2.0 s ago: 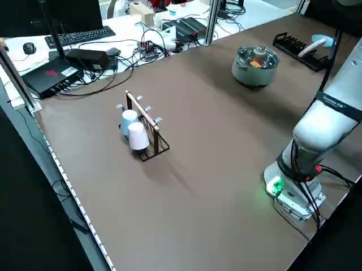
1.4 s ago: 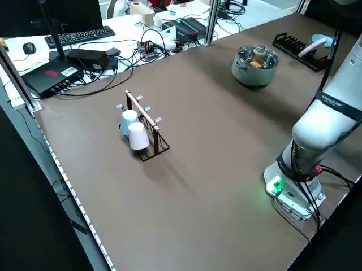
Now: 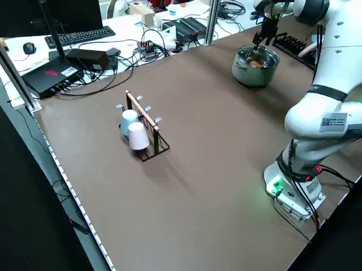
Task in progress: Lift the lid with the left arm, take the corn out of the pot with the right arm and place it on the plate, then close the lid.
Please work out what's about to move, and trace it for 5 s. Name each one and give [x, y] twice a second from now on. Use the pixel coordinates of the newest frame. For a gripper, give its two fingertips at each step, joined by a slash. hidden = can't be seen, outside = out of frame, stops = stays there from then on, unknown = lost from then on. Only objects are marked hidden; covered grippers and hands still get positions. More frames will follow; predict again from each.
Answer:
glass pot lid: [258, 56] [258, 56] [258, 56] [258, 56] [258, 56] [258, 56] [259, 56] [254, 52] [247, 46] [235, 44] [218, 45]
left gripper: [255, 50]/[266, 46] [255, 50]/[266, 46] [255, 51]/[265, 47] [256, 51]/[264, 48] [256, 52]/[262, 49] [257, 52]/[262, 49] [257, 52]/[262, 49] [252, 47]/[257, 45] [245, 40]/[251, 39] [232, 38]/[238, 37] [215, 39]/[221, 38]

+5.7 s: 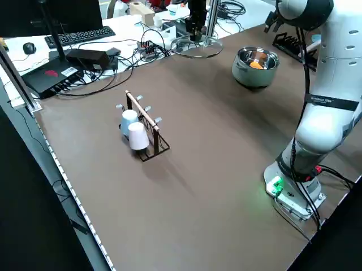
glass pot lid: [197, 47] [197, 47] [197, 48] [197, 48] [198, 48] [198, 48] [209, 46] [225, 42] [240, 38] [245, 39] [250, 41]
orange-yellow corn cob: [257, 66] [257, 66] [257, 66] [257, 66] [256, 66] [256, 66] [257, 62] [260, 56] [262, 50] [267, 35] [271, 23]
left gripper: [193, 40]/[199, 40] [193, 41]/[199, 40] [193, 42]/[199, 41] [193, 42]/[199, 42] [193, 43]/[199, 42] [193, 43]/[200, 42] [204, 40]/[210, 39] [221, 36]/[226, 35] [237, 32]/[242, 30] [242, 34]/[247, 31] [247, 36]/[252, 33]
right gripper: [265, 32]/[274, 32] [261, 45]/[270, 45] [257, 58]/[265, 59] [255, 66]/[262, 68] [255, 67]/[261, 68] [256, 68]/[261, 68] [256, 65]/[261, 63] [257, 59]/[262, 56] [259, 54]/[263, 49] [263, 40]/[268, 34] [270, 27]/[275, 21]

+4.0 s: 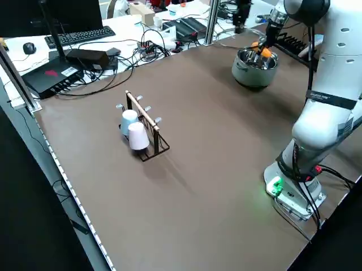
glass pot lid: [240, 38] [245, 39] [250, 41] [257, 46] [262, 50] [261, 54] [260, 55] stops
orange-yellow corn cob: [262, 50] [267, 35] [271, 23] hidden hidden hidden hidden hidden hidden hidden hidden
left gripper: [237, 32]/[242, 30] [242, 34]/[247, 31] [247, 36]/[252, 33] [254, 41]/[260, 38] [260, 46]/[265, 42] [260, 49]/[265, 46] [259, 50]/[264, 47] stops
right gripper: [259, 54]/[263, 49] [263, 40]/[268, 34] [270, 27]/[275, 21] [289, 22]/[294, 17] [306, 21]/[311, 16] [318, 28]/[323, 24] [320, 36]/[325, 31] [320, 39]/[325, 34] [320, 41]/[326, 36] [319, 41]/[327, 35] [318, 40]/[328, 34]

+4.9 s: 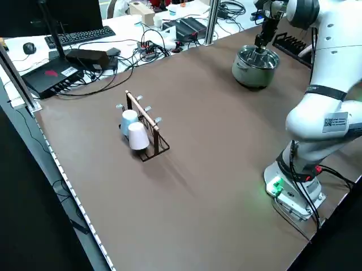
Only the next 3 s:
left gripper: [257, 52]/[263, 49] [250, 41]/[258, 38] [242, 30]/[253, 27] [235, 22]/[247, 19] [227, 19]/[241, 17] [223, 15]/[239, 14] [224, 11]/[242, 9]
right gripper: [318, 41]/[328, 35] [319, 32]/[329, 27] [319, 23]/[330, 18] [320, 17]/[330, 12] outside outside outside

